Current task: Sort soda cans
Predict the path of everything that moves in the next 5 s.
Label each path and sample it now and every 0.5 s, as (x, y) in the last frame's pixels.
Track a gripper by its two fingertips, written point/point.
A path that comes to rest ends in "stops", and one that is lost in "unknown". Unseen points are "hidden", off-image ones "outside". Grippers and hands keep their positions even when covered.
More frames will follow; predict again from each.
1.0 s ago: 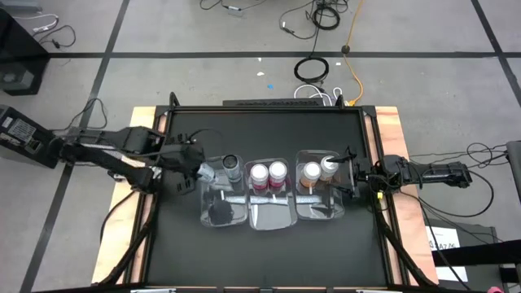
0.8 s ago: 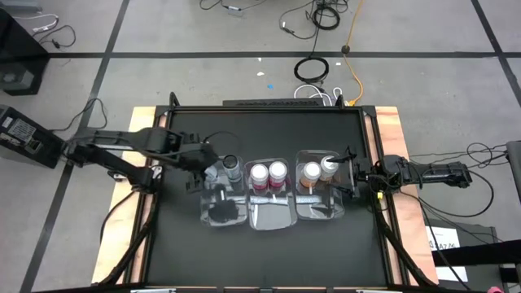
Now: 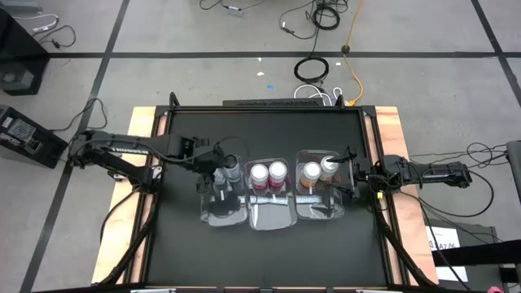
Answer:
left gripper: (221, 166)/(213, 178) (221, 164)/(213, 176) (221, 163)/(213, 176) (221, 162)/(212, 178) (222, 156)/(210, 179) (213, 150)/(203, 175) (192, 136)/(185, 163) (191, 142)/(186, 168) (197, 153)/(193, 177) (204, 164)/(200, 186) (207, 168)/(202, 189)

